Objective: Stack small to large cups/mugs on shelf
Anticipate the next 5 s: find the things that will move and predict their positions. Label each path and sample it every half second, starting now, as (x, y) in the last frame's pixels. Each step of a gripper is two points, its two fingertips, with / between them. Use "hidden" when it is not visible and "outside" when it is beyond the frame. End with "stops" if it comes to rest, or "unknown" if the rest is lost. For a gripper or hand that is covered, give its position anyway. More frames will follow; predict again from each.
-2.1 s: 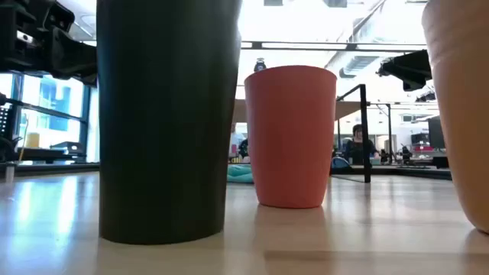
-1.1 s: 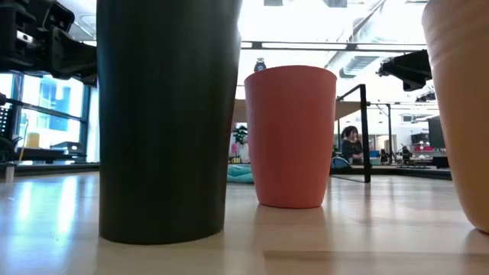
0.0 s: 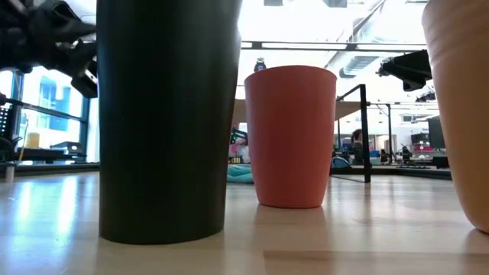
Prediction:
robot's left gripper: (109, 42)/(101, 31) (119, 15)/(113, 3) (121, 22)/(115, 10) (119, 24)/(113, 11) (120, 45)/(115, 32) (119, 48)/(115, 35) (108, 3)/outside (116, 6)/outside (110, 54)/(104, 40) (97, 65)/(93, 53) (93, 70)/(89, 58)
robot's right gripper: (395, 64)/(384, 69) (394, 45)/(384, 57) (389, 40)/(383, 58) (386, 60)/(384, 78) (387, 60)/(384, 77) (391, 35)/(386, 53) outside/(373, 11) outside outside outside outside

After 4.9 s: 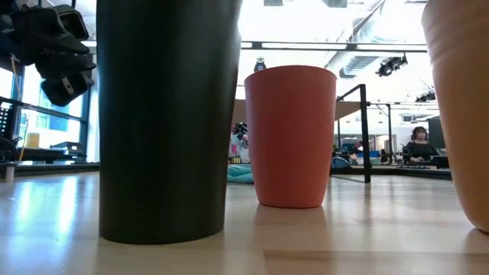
red plastic cup: (290, 136) (290, 136) (290, 136) (290, 136) (290, 136) (290, 136) (290, 136) (286, 132) (291, 107) (289, 58) (289, 53)
robot's left gripper: (93, 70)/(89, 58) (100, 52)/(96, 39) (103, 50)/(98, 37) (103, 50)/(98, 38) (104, 50)/(99, 38) (104, 50)/(99, 38) (104, 50)/(99, 38) (104, 51)/(100, 38) stops
robot's right gripper: outside (282, 8)/(278, 30) (292, 62)/(291, 74) (294, 81)/(294, 94) (296, 89)/(296, 100) (292, 96)/(293, 106) (291, 105)/(292, 114) (290, 109)/(290, 110) (296, 88)/(296, 88) (294, 30)/(294, 30) (292, 41)/(292, 41)

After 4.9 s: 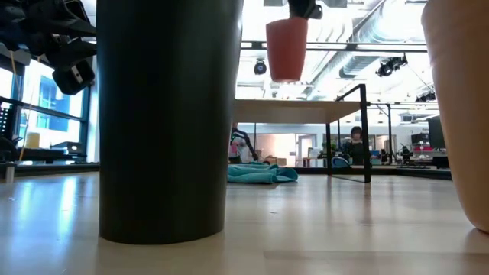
red plastic cup: (287, 49) (295, 68) (303, 79) (303, 78) (303, 76) (303, 79) stops
robot's right gripper: (291, 36)/(291, 36) (299, 55)/(299, 55) (309, 75)/(309, 75) (315, 69)/(315, 69) (309, 66)/(309, 66) (307, 71)/(307, 71) (309, 71)/(309, 71) (304, 69)/(304, 69) (306, 69)/(308, 71) (308, 60)/(312, 64) (323, 17)/(327, 25)

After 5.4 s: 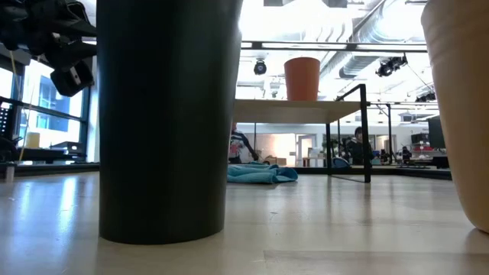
robot's left gripper: (107, 53)/(103, 40) (95, 45)/(89, 31) (87, 30)/(78, 14) (87, 14)/outside (92, 19)/(85, 2) (93, 23)/(85, 6) stops
robot's right gripper: outside outside outside outside outside outside outside outside outside/(477, 15) outside/(484, 10) outside

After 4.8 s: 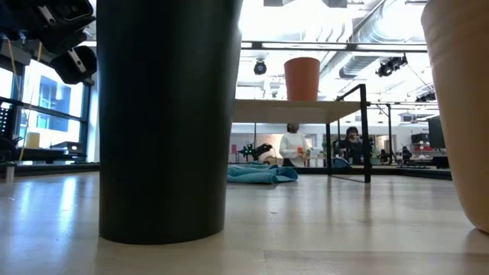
yellow plastic cup: (487, 108) (487, 108) (487, 108) (487, 108) (487, 107) (478, 102) (415, 67) (352, 31) (308, 19) (294, 36) (272, 42)
robot's left gripper: (94, 23)/(86, 7) (95, 23)/(87, 7) (95, 23)/(87, 7) (95, 23)/(87, 7) (95, 23)/(87, 7) (95, 23)/(87, 7) (95, 23)/(87, 7) (95, 23)/(87, 7) (95, 23)/(87, 7) (99, 25)/(91, 10) (104, 30)/(98, 15)
robot's right gripper: outside outside/(484, 44) outside/(486, 59) (476, 50)/(465, 67) (484, 51)/(477, 60) (470, 51)/(470, 51) (420, 16)/(420, 16) outside (317, 6)/(317, 6) (300, 25)/(300, 25) (281, 30)/(281, 30)

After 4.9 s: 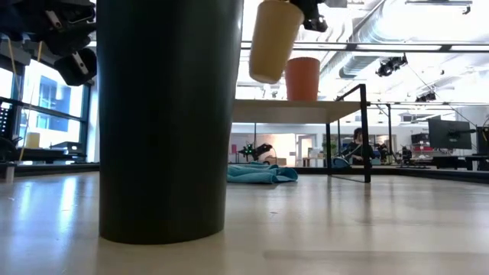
yellow plastic cup: (273, 41) (267, 44) (261, 47) (255, 50) (252, 62) (253, 68) (252, 73) (253, 73) (256, 72) (258, 70) (255, 73)
robot's left gripper: (104, 30)/(98, 15) (108, 32)/(102, 18) (110, 34)/(104, 20) (109, 36)/(104, 21) (109, 36)/(104, 21) (109, 39)/(104, 25) (109, 39)/(104, 25) (109, 40)/(104, 26) (107, 44)/(102, 30) stops
robot's right gripper: (287, 30)/(287, 30) (269, 30)/(269, 30) (260, 22)/(260, 22) (268, 37)/(268, 37) (260, 49)/(260, 49) (265, 53)/(265, 53) (263, 60)/(263, 60) (264, 63)/(264, 63) (265, 60)/(265, 60) (269, 56)/(269, 56) (266, 59)/(266, 59)

